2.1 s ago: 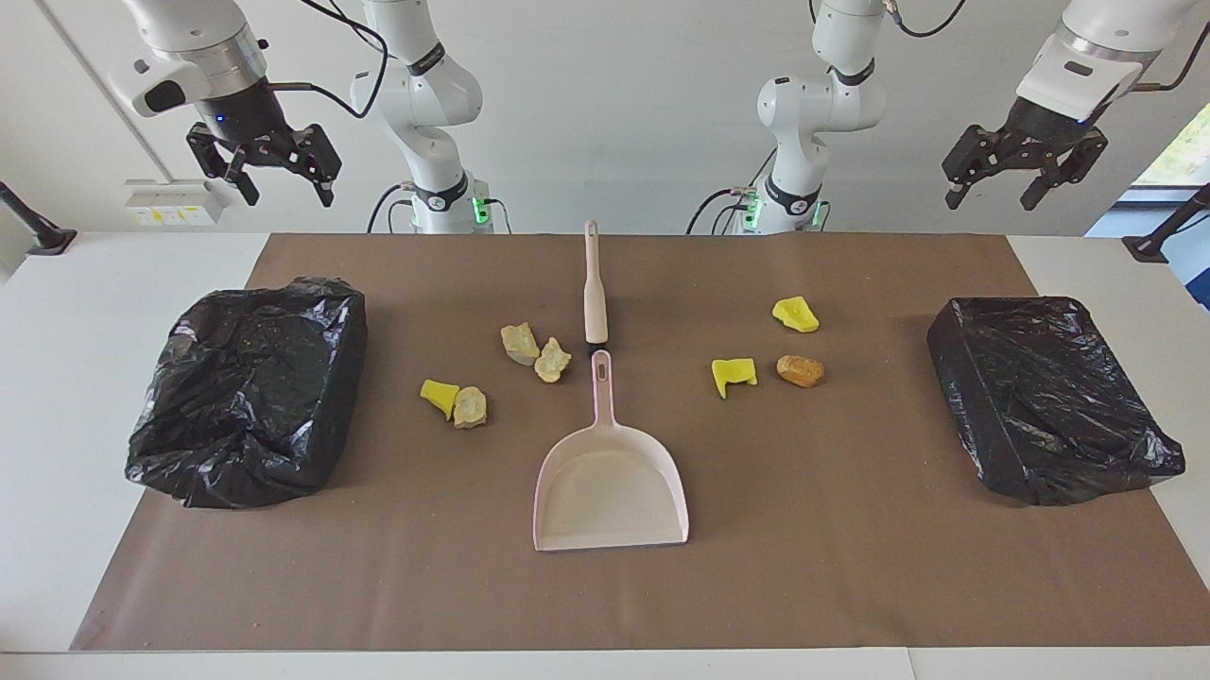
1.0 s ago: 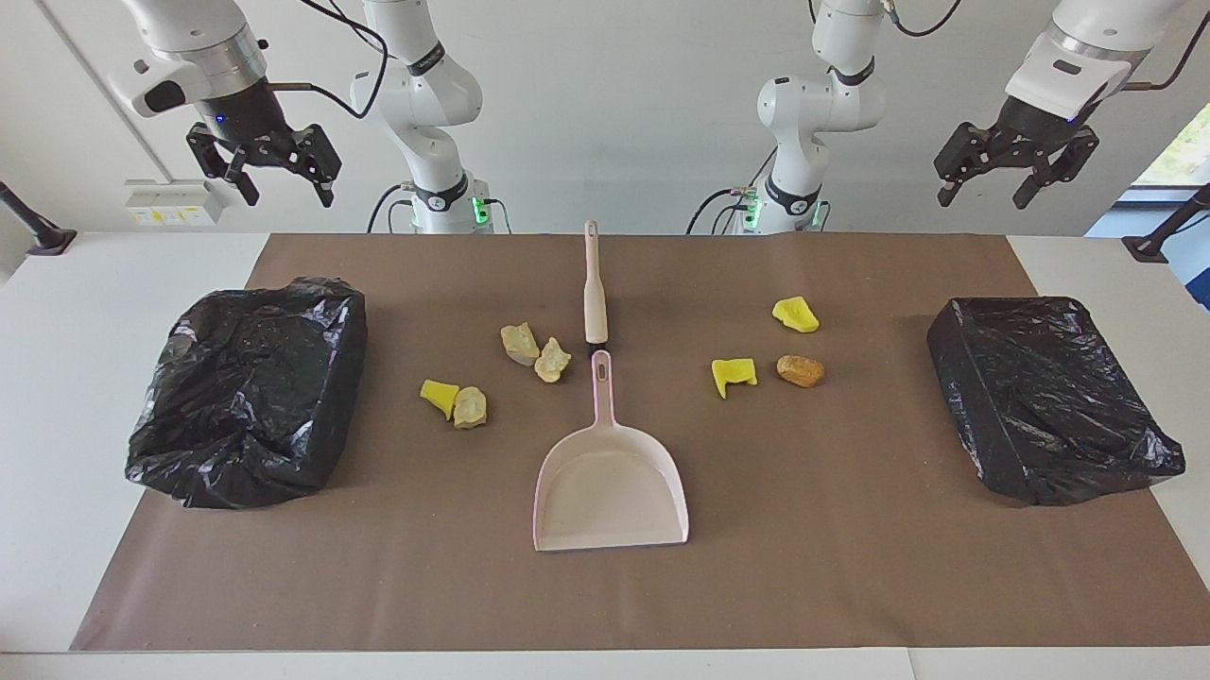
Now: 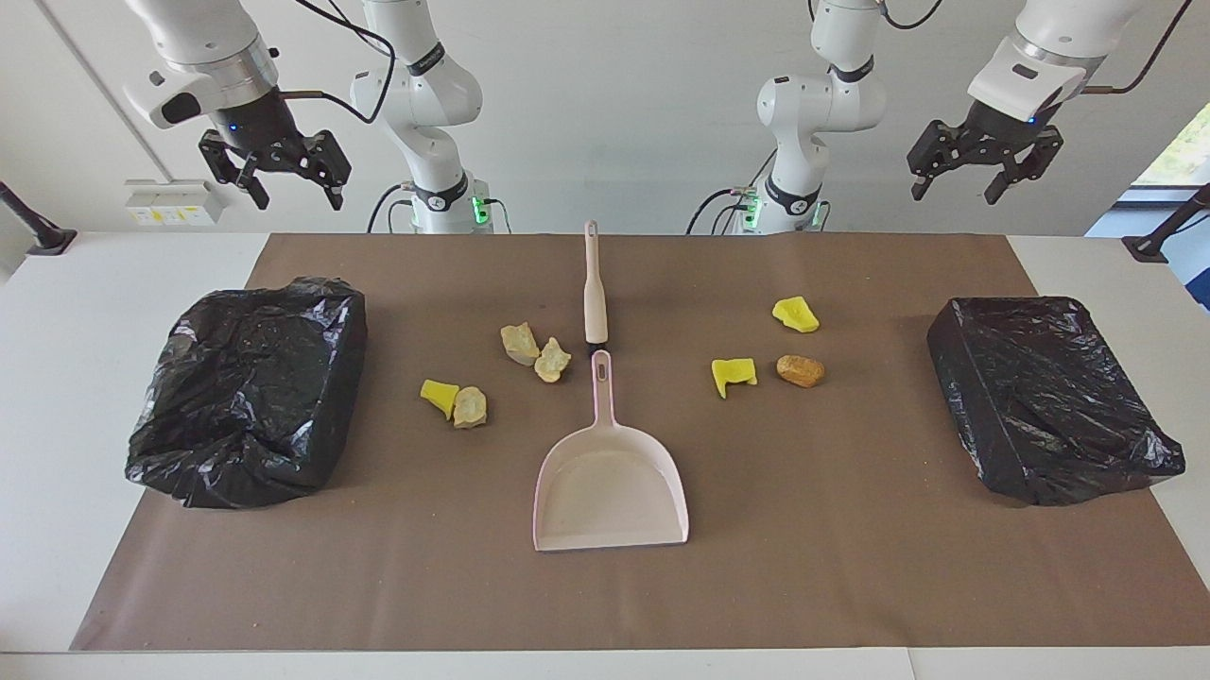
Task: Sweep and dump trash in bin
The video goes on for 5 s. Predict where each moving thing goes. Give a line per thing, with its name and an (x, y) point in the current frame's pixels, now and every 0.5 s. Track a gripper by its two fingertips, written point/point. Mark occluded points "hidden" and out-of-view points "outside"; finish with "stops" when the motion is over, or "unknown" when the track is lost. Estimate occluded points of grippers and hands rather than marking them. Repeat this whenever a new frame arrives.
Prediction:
beige hand brush: (594, 297) (594, 297) (594, 297) (594, 297) (594, 297) (594, 297) (594, 297) (609, 298) (629, 301) (681, 293) (761, 282)
robot's left gripper: (906, 196)/(974, 199) (777, 224)/(838, 229) (665, 230)/(719, 237) (599, 257)/(646, 262) (573, 247)/(617, 251) (571, 254)/(614, 256) (586, 264)/(606, 265) (603, 260)/(615, 260) (622, 265)/(634, 264) (693, 246)/(706, 242) (768, 243)/(778, 235)
robot's right gripper: (269, 205)/(338, 206) (269, 205)/(338, 206) (269, 205)/(338, 206) (269, 205)/(338, 206) (269, 205)/(338, 206) (269, 205)/(338, 206) (269, 205)/(338, 206) (271, 202)/(339, 203) (359, 272)/(426, 271) (465, 371)/(526, 370) (547, 382)/(603, 382)

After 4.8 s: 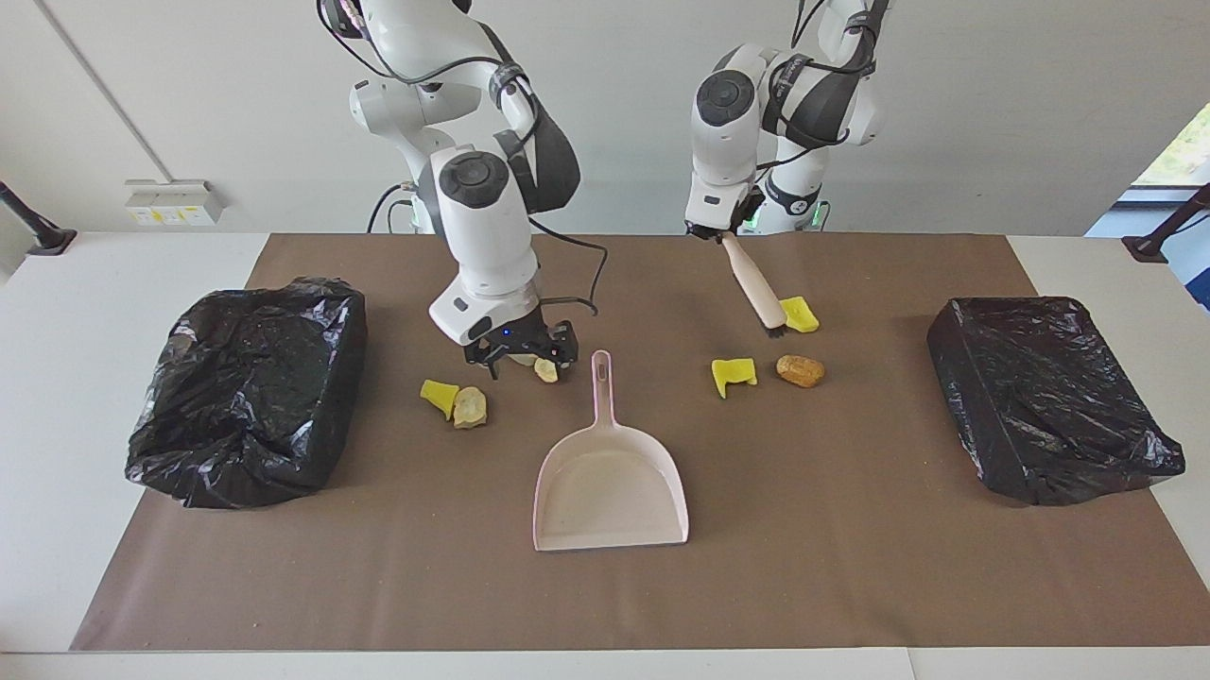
pink dustpan: (609, 480) (609, 480) (609, 480) (614, 485) (631, 404) (631, 376) (645, 376) (648, 378) (650, 380) (648, 380) (630, 385)
beige hand brush: (751, 281) (775, 282) (800, 283) (794, 314) (794, 327) (785, 329) (777, 331) (749, 344) (680, 330) (692, 328) (730, 332)
yellow sponge chunk: (796, 314) (796, 314) (796, 314) (779, 342) (769, 348) (758, 349) (751, 351) (722, 363) (651, 355) (654, 357) (650, 368)
L-shaped yellow sponge piece: (732, 374) (732, 374) (732, 374) (732, 374) (732, 374) (724, 372) (715, 370) (701, 370) (634, 370) (636, 368) (626, 378)
brown bread lump: (800, 370) (800, 370) (800, 370) (798, 372) (783, 380) (768, 382) (756, 383) (718, 402) (681, 419) (679, 421) (656, 431)
robot's left gripper: (740, 242)/(752, 235) (781, 242)/(791, 234) (761, 260)/(769, 252) (757, 286)/(766, 280) (768, 289)/(780, 286) (764, 289)/(776, 287) (757, 293)/(770, 293) (723, 300)/(736, 301) (678, 288)/(691, 291) (694, 276)/(707, 278) (721, 284)/(734, 285)
robot's right gripper: (526, 375)/(583, 375) (562, 391)/(615, 390) (574, 396)/(616, 393) (581, 405)/(599, 401) (554, 351)/(569, 340) (548, 353)/(553, 338) (572, 365)/(575, 350) (571, 365)/(575, 351) (571, 364)/(575, 350) (570, 364)/(575, 350) (546, 357)/(554, 343)

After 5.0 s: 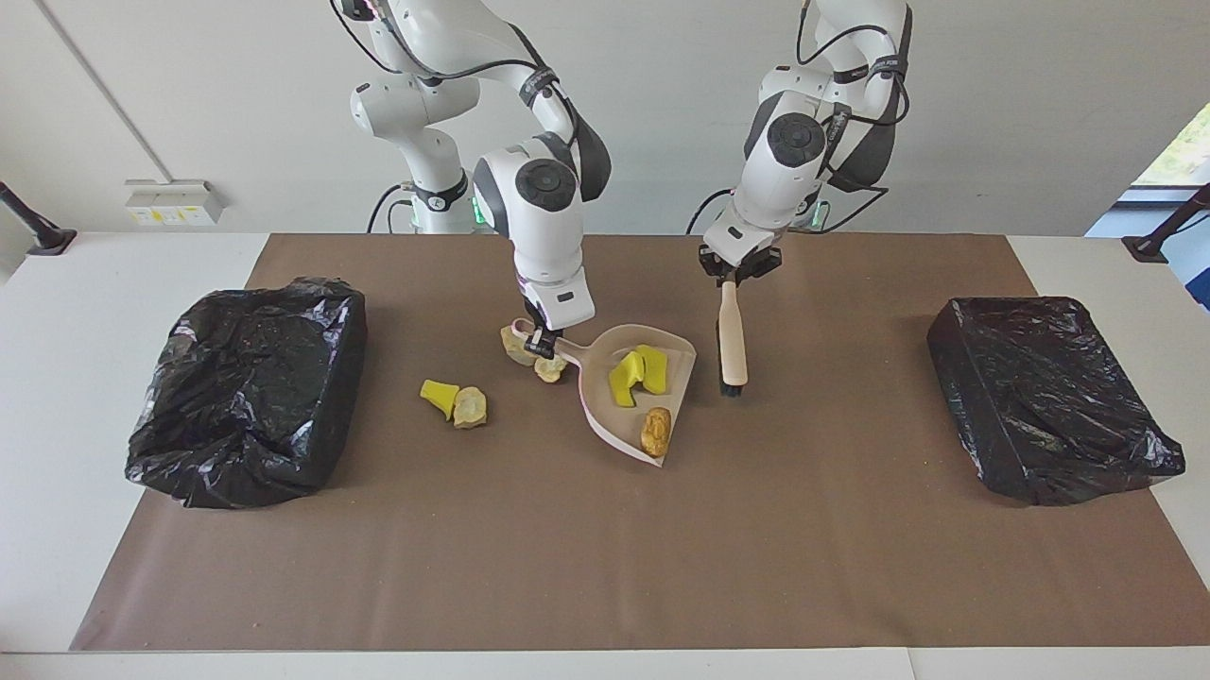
pink dustpan: (630, 385) (527, 404) (354, 371) (251, 331) (205, 314) (194, 314) (219, 313) (345, 352) (460, 408) (567, 457) (643, 477)
beige hand brush: (730, 332) (709, 325) (659, 285) (647, 272) (645, 270) (645, 270) (645, 270) (645, 270) (645, 270) (645, 270) hidden
yellow sponge chunk: (650, 368) (567, 387) (405, 354) (301, 313) (281, 318) stops
L-shaped yellow sponge piece: (626, 378) (531, 395) (363, 360) (259, 320) (247, 319) (265, 324) (284, 325) hidden (321, 340) stops
brown bread lump: (656, 431) (535, 459) (357, 426) (271, 376) (281, 362) (290, 364) (289, 365) hidden (289, 365) stops
robot's left gripper: (721, 284)/(734, 285) (689, 280)/(701, 279) (640, 244)/(652, 243) (630, 236)/(641, 235) (629, 238)/(640, 238) (631, 249)/(664, 248) (663, 253)/(713, 260) (769, 234)/(832, 243) (876, 202)/(947, 207) (913, 219)/(985, 223) (935, 217)/(1007, 223)
robot's right gripper: (546, 357)/(554, 343) (436, 355)/(451, 342) (263, 314)/(282, 301) (123, 272)/(140, 259) (84, 267)/(96, 251) (82, 277)/(89, 259) (102, 253)/(110, 235) (244, 273)/(261, 262) (385, 308)/(406, 303) (568, 373)/(588, 372) (656, 388)/(675, 389)

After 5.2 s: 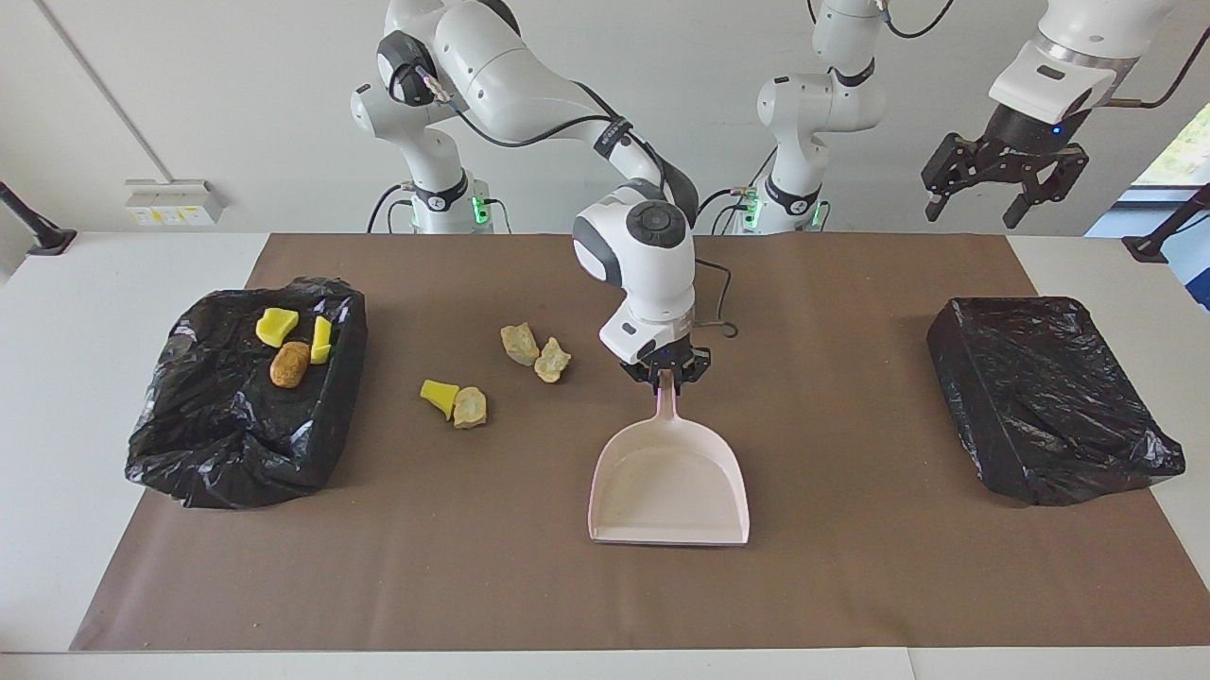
pink dustpan: (667, 478) (670, 475) (671, 474) (671, 474) (671, 474) (671, 474) (671, 474) (671, 474) (669, 472) (656, 457) (661, 426)
beige hand brush: hidden hidden (645, 270) (645, 270) (645, 270) (645, 270) (645, 270) (603, 290) (510, 335) (414, 376) (430, 373)
robot's left gripper: (937, 216)/(1009, 221) (939, 207)/(1012, 213) (926, 214)/(1000, 221) (837, 283)/(909, 298) (723, 343)/(784, 358) (649, 374)/(702, 385) (644, 380)/(696, 387) (648, 387)/(690, 390) (658, 390)/(676, 392) (682, 363)/(699, 370) (727, 347)/(740, 359)
robot's right gripper: (657, 392)/(675, 392) (646, 374)/(686, 374) (623, 286)/(674, 285) (612, 225)/(656, 221) (613, 233)/(657, 231) (628, 236)/(652, 234) (616, 243)/(628, 242) (552, 269)/(565, 269) (469, 308)/(483, 307) (396, 331)/(411, 329) (404, 330)/(418, 328)

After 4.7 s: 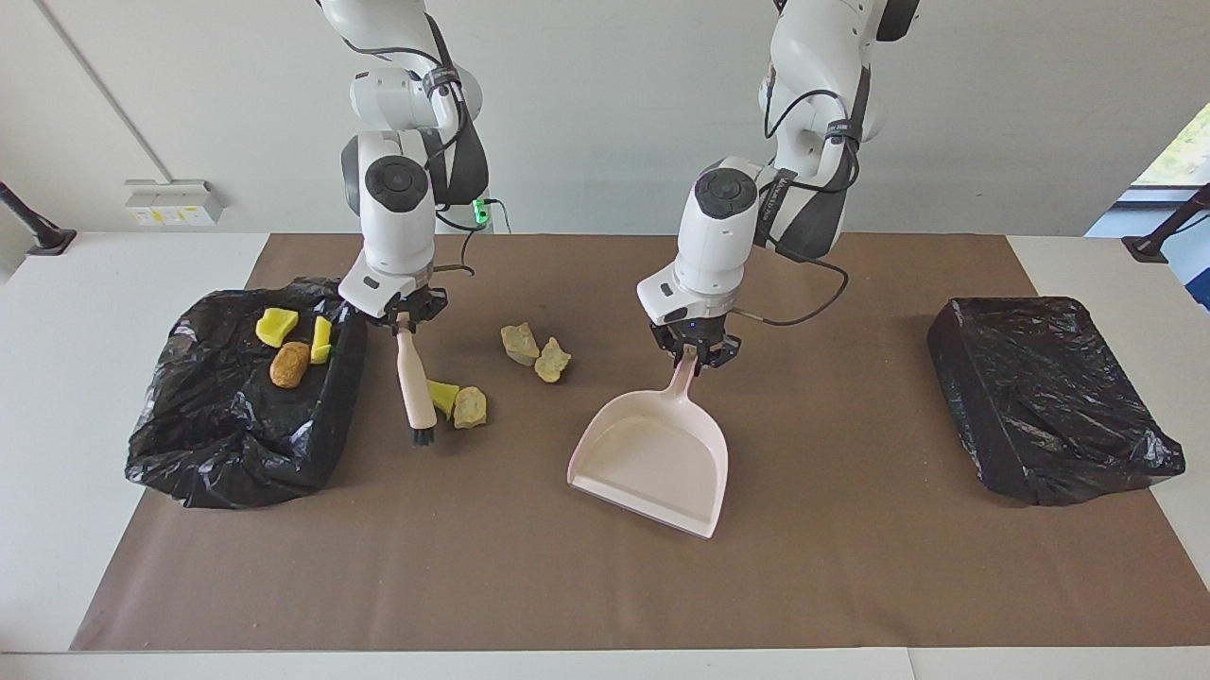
pink dustpan: (654, 455) (665, 404) (667, 398) (676, 389) (670, 379) (662, 363) (662, 359) (675, 363) (681, 374) (683, 376) (692, 377)
beige hand brush: (412, 378) (444, 370) (524, 354) (483, 340) (466, 317) (486, 319) (609, 338) (565, 334) (543, 382) (607, 393) (608, 357)
yellow sponge wedge: (441, 397) (459, 391) (540, 370) (521, 368) (516, 368) (516, 368) (633, 363) (656, 376) (669, 389) (675, 391) (709, 379)
rounded bread piece: (469, 406) (480, 402) (565, 387) (552, 384) (561, 383) (550, 383) (613, 402) (611, 434) (611, 434) (639, 416) (681, 404)
pale bread chunk: (520, 342) (520, 342) (543, 334) (543, 334) (543, 334) (543, 334) (643, 321) (652, 329) (650, 342) (652, 344) (664, 346)
pale bread chunk: (552, 361) (552, 361) (575, 348) (579, 346) (579, 346) (579, 346) (648, 348) (650, 353) (658, 366) (662, 370) (686, 363)
robot's left gripper: (703, 349)/(719, 358) (732, 346)/(743, 359) (738, 353)/(748, 366) (754, 356)/(760, 370) (744, 345)/(747, 359) (738, 335)/(742, 348) (740, 334)/(743, 347) (752, 338)/(756, 351) (753, 335)/(761, 347) stops
robot's right gripper: (398, 333)/(412, 331) (431, 325)/(444, 323) (512, 308)/(525, 305) (475, 291)/(489, 290) (463, 257)/(476, 258) (532, 282)/(545, 281) (606, 288)/(618, 287) (557, 282)/(571, 280) (515, 337)/(528, 332) (568, 358)/(580, 352) (616, 312)/(628, 306)

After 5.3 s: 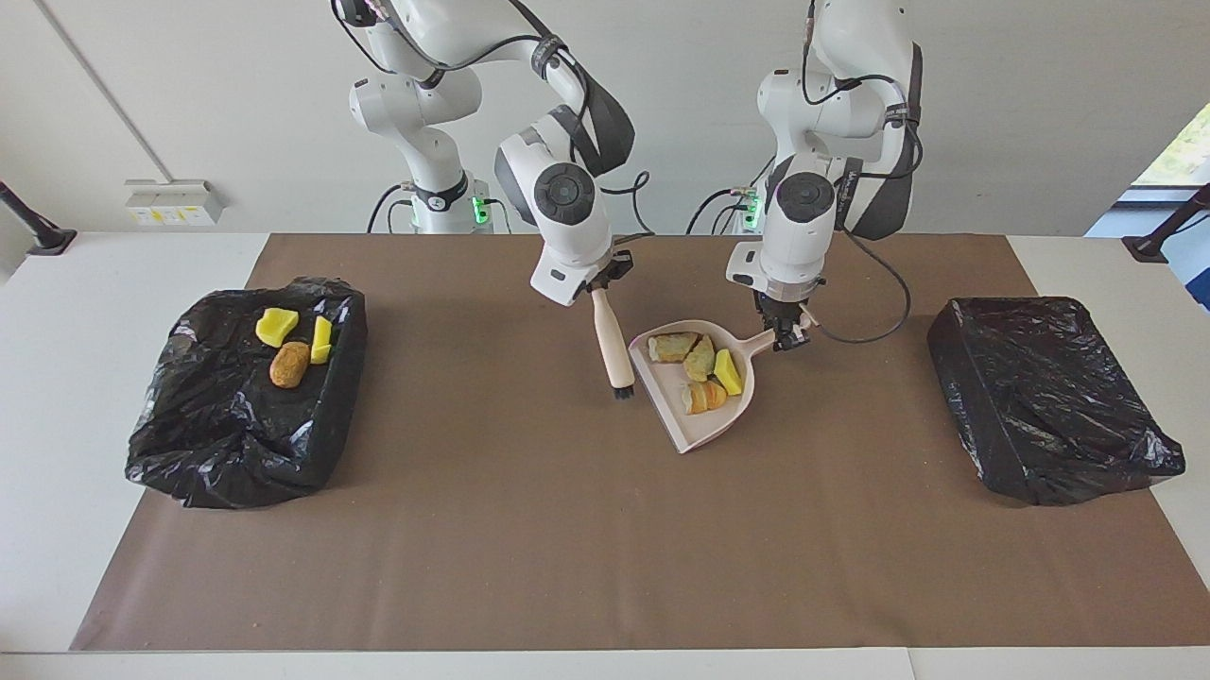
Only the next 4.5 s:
pink dustpan: (698, 378) (768, 382) (802, 382) (1042, 351) (1117, 338) (1140, 327) (1143, 320) (1137, 314) (1060, 337) (945, 380)
beige hand brush: (609, 336) (582, 291) (582, 285) (605, 281) stops
yellow sponge wedge: (728, 372) (800, 378) (834, 376) (1066, 334) (1138, 321) (1097, 331) hidden hidden (1080, 334) (1080, 335)
rounded bread piece: (705, 397) (771, 400) (805, 399) (1049, 368) (1115, 353) (1066, 365) (1067, 362) (1068, 365) hidden (1068, 366)
pale bread chunk: (671, 348) (741, 348) (769, 346) (977, 327) (1046, 312) (1019, 315) (1020, 319) (1018, 322) hidden (1017, 323)
pale bread chunk: (700, 359) (769, 363) (802, 361) (1025, 329) (1095, 314) (1061, 321) (1056, 322) (1049, 328) hidden (1046, 331)
robot's left gripper: (771, 336)/(779, 348) (869, 342)/(879, 356) (1044, 306)/(1062, 318) (1168, 262)/(1192, 270) (1194, 258)/outside outside outside outside (1147, 256)/(1167, 268) (1004, 291)/(1026, 302)
robot's right gripper: (590, 289)/(603, 285) (579, 242)/(592, 242) (603, 242)/(615, 241) (598, 246)/(610, 245) (575, 251)/(621, 249) (523, 258)/(579, 256) (447, 254)/(506, 257) (372, 217)/(435, 224) (256, 184)/(317, 193) (285, 197)/(349, 202)

